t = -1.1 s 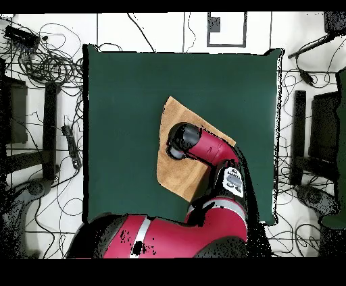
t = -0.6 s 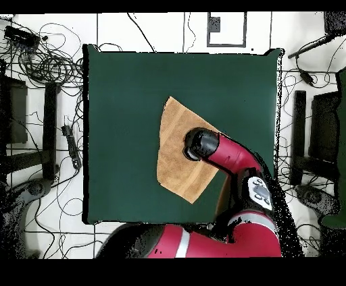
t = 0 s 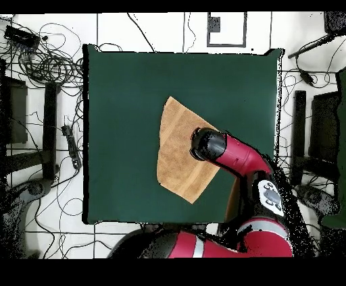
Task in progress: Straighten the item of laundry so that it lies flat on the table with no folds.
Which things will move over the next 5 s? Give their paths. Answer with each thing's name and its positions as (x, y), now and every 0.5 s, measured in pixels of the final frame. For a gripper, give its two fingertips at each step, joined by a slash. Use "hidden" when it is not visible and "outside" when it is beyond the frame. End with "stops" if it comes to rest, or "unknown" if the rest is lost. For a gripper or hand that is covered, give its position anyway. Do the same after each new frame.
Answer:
gripper: (202, 136)/(211, 142) (201, 136)/(209, 141) (197, 135)/(205, 141) (195, 136)/(204, 141) (198, 136)/(207, 141) (203, 139)/(212, 144) (214, 142)/(223, 147) (215, 142)/(223, 147) (215, 142)/(223, 147) (215, 142)/(223, 146) (215, 139)/(224, 144)

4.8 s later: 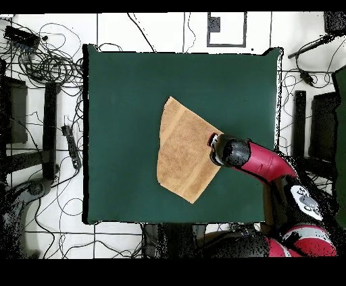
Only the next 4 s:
gripper: (215, 139)/(224, 144) (215, 140)/(224, 144) (217, 146)/(226, 150) (218, 148)/(227, 152) (217, 146)/(226, 150) (218, 147)/(228, 150) stops

